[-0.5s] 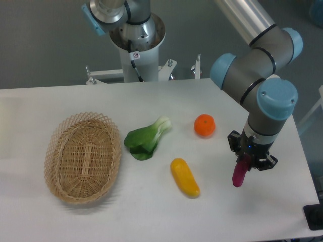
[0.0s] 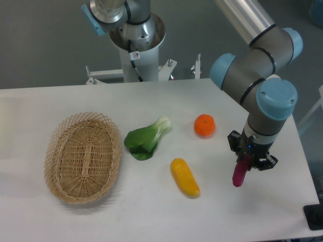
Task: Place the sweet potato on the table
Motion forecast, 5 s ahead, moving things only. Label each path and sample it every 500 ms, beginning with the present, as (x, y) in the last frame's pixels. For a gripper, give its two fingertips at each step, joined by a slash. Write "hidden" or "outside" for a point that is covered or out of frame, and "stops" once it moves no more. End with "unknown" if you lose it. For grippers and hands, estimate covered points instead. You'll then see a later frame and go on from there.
purple sweet potato: (240, 172) (218, 177) (195, 181) (173, 186) (150, 189) (138, 188) (132, 172) (133, 176) (132, 175) stops
gripper: (249, 167)/(241, 161) (248, 167)/(240, 161) (217, 178)/(209, 171) (179, 182)/(172, 175) (159, 186)/(152, 180) (159, 191)/(147, 179) (163, 195)/(145, 177) (180, 200)/(158, 182) (220, 193)/(196, 174) (251, 184)/(226, 163) (263, 177)/(238, 156)

